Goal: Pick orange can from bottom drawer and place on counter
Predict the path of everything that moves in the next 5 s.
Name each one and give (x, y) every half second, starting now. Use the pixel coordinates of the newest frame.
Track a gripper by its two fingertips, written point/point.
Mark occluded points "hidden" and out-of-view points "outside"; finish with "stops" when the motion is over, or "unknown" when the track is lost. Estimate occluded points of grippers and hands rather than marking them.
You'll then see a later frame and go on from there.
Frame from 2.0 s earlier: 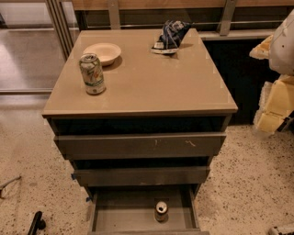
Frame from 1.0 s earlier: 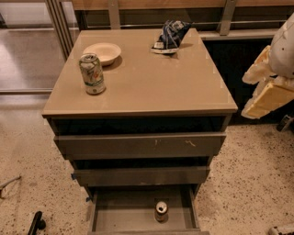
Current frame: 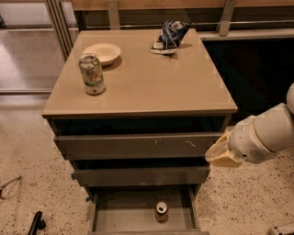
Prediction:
robot gripper: (206, 160)/(206, 156) (204, 166)/(204, 161) (198, 185)/(198, 180) (192, 197)/(192, 193) (191, 200)/(191, 196) (185, 205)/(185, 201) (179, 206)/(179, 202) (175, 210)/(176, 207) (171, 213)/(172, 210) (168, 215)/(169, 212) (166, 224)/(170, 205)

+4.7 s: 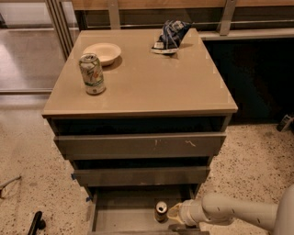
orange can: (161, 212) (161, 212) (161, 212) (161, 212) (161, 212) (161, 212) (161, 212) (160, 212) (159, 210) (159, 209) (158, 203)
robot gripper: (168, 216)/(168, 213) (165, 228)/(171, 202) (163, 230)/(172, 197) (162, 228)/(170, 197) (160, 225)/(168, 196) (157, 225)/(165, 197) (155, 222)/(160, 201) (154, 219)/(157, 203) (153, 216)/(156, 200) (152, 214)/(156, 198) (151, 208)/(155, 192)

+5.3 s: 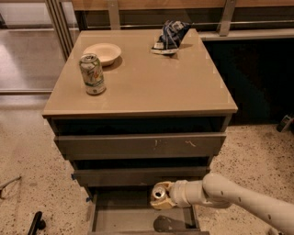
orange can: (158, 198) (159, 196) (164, 184) (171, 166) (179, 147) (179, 140) (178, 135) (176, 111) (173, 86) (171, 79) (172, 78)
robot gripper: (151, 203)/(155, 186) (151, 202)/(155, 185) (155, 189)/(160, 171) (162, 171)/(167, 152) (169, 154)/(174, 133) (168, 146)/(174, 124) (168, 142)/(174, 118) (165, 116)/(171, 93) (162, 91)/(169, 68) (160, 84)/(167, 61) (161, 80)/(168, 60)

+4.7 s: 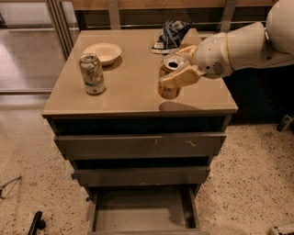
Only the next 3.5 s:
robot gripper: (160, 81)/(166, 58) (162, 80)/(168, 61) (164, 78)/(170, 63) (164, 78)/(171, 64) (165, 78)/(171, 65) (165, 78)/(171, 65) (164, 84)/(172, 62) (164, 89)/(173, 59)

